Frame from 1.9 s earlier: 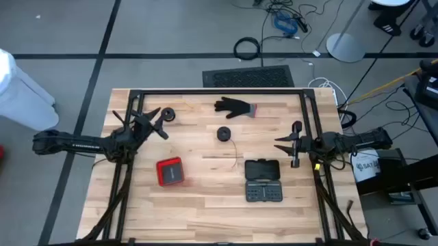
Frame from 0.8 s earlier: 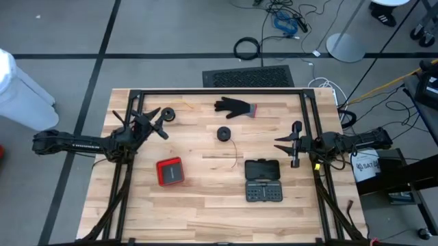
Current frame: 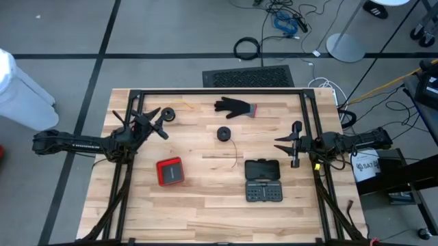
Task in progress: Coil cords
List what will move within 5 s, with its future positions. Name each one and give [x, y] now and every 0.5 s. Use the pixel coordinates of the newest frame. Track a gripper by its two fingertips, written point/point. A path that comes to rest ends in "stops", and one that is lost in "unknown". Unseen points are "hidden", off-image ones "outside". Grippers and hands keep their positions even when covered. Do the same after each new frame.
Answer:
robot's left gripper: [162, 108]/[167, 112] [162, 108]/[167, 112] [162, 108]/[167, 112] [162, 108]/[167, 112] [162, 108]/[167, 112] [162, 108]/[167, 112] [169, 113]/[172, 117] [171, 116]/[174, 120] [171, 117]/[175, 122] [172, 115]/[175, 119] [197, 123]/[200, 129]
robot's right gripper: [274, 145]/[274, 140] [274, 145]/[274, 140] [274, 145]/[274, 140] [274, 144]/[274, 140] [274, 144]/[275, 140] [286, 136]/[285, 132] [280, 141]/[279, 136] [253, 149]/[253, 144] [226, 138]/[227, 133] [218, 140]/[219, 136] [225, 142]/[225, 138]

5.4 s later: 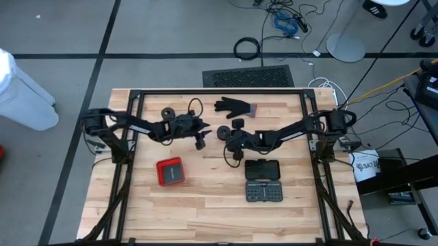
black spool of red wire: [224, 133] [222, 133] [225, 129] [226, 130] [227, 128] [227, 124] [227, 122] [225, 124] [225, 126] [232, 124] [231, 124]
robot's left gripper: [210, 125]/[212, 131] [217, 128]/[219, 133] [221, 131]/[222, 137] [219, 131]/[220, 137] [215, 123]/[216, 130] [233, 132]/[233, 139] [235, 133]/[234, 139] [238, 129]/[237, 135] [238, 131]/[238, 132] [230, 122]/[230, 122] [223, 116]/[223, 116]
robot's right gripper: [226, 138]/[226, 135] [225, 138]/[225, 134] [226, 131]/[226, 129] [227, 130]/[227, 130] [229, 125]/[229, 125] [232, 119]/[232, 119] [232, 118]/[232, 118] [231, 120]/[231, 120] [231, 122]/[231, 122] [239, 120]/[239, 120] [240, 123]/[240, 123]

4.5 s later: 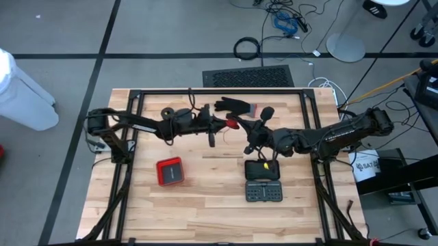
robot's left gripper: [230, 122]/[230, 122] [223, 116]/[223, 116] [226, 121]/[226, 121] [236, 129]/[236, 129] [228, 129]/[228, 129] [216, 122]/[216, 122] [227, 128]/[228, 136] [232, 117]/[235, 128] [239, 119]/[241, 126] [243, 133]/[243, 133] [240, 135]/[241, 139]
robot's right gripper: [239, 120]/[239, 120] [240, 123]/[240, 123] [234, 123]/[234, 123] [235, 112]/[236, 112] [241, 113]/[241, 113] [243, 115]/[243, 115] [245, 112]/[245, 112] [242, 114]/[242, 114] stops

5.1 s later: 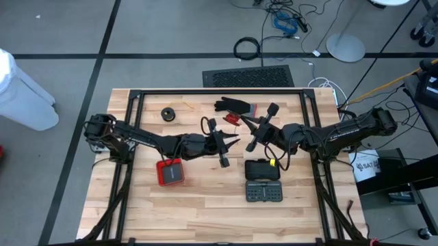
black spool of red wire: [232, 119] [232, 120] [231, 120] [233, 118] [234, 118] [233, 123] [235, 107] [236, 113] [238, 121] [244, 118] [248, 114]
robot's left gripper: [238, 134]/[240, 138] [235, 130]/[237, 135] [236, 119]/[240, 126] [241, 128]/[241, 128] [239, 132]/[239, 132] [225, 121]/[225, 121] [240, 142]/[240, 142] [220, 124]/[220, 124] [216, 116]/[216, 116] [229, 126]/[230, 133] [234, 124]/[236, 133]
robot's right gripper: [241, 116]/[241, 116] [241, 116]/[241, 116] [240, 118]/[240, 118] [241, 117]/[241, 117] [244, 116]/[244, 116] [244, 119]/[244, 119] [246, 105]/[246, 105] [246, 111]/[246, 111] [244, 122]/[244, 122] [254, 114]/[254, 114] [256, 112]/[256, 112]

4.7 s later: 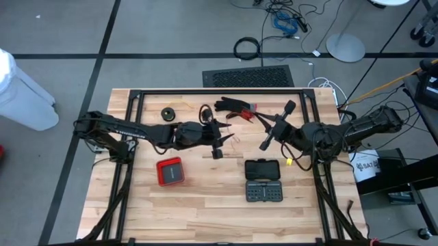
black spool of red wire: [247, 115] [248, 114] [249, 113] [249, 113] [249, 114] [245, 112] [240, 108] [236, 103] [235, 109] [237, 108] [240, 106]
robot's left gripper: [232, 125]/[234, 134] [225, 114]/[229, 122] [213, 102]/[218, 110] [227, 113]/[230, 121] [230, 112]/[233, 118] [235, 117]/[235, 117] [245, 124]/[245, 124] [244, 130]/[244, 130] [224, 116]/[224, 116] [228, 121]/[228, 121] [235, 122]/[237, 130]
robot's right gripper: [255, 113]/[255, 113] [258, 111]/[258, 111] [258, 111]/[258, 111] [258, 112]/[258, 112] [257, 112]/[257, 112] [255, 115]/[255, 115] [248, 106]/[248, 106] [244, 102]/[244, 102] [244, 108]/[244, 108] [250, 105]/[250, 105] [253, 103]/[253, 103]

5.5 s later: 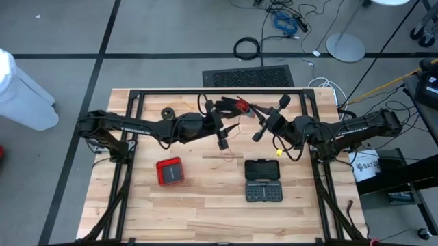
black spool of red wire: [242, 105] [239, 107] [237, 109] [237, 108] [240, 108] [240, 110] [240, 112] [240, 114] [241, 114] [245, 104] [252, 101]
robot's left gripper: [236, 113]/[239, 123] [238, 109]/[242, 118] [239, 110]/[242, 115] [243, 122]/[243, 123] [237, 121]/[237, 121] [227, 117]/[227, 117] [242, 138]/[242, 138] [228, 122]/[228, 122] [215, 115]/[215, 115] [236, 136]/[236, 136] [239, 149]/[239, 149]
robot's right gripper: [251, 105]/[251, 105] [250, 105]/[250, 105] [243, 109]/[243, 109] [244, 106]/[244, 106] [249, 107]/[249, 107] [248, 110]/[248, 110] [246, 97]/[246, 97] [248, 104]/[248, 104] [249, 117]/[249, 117] [252, 104]/[252, 104] [261, 99]/[261, 99]

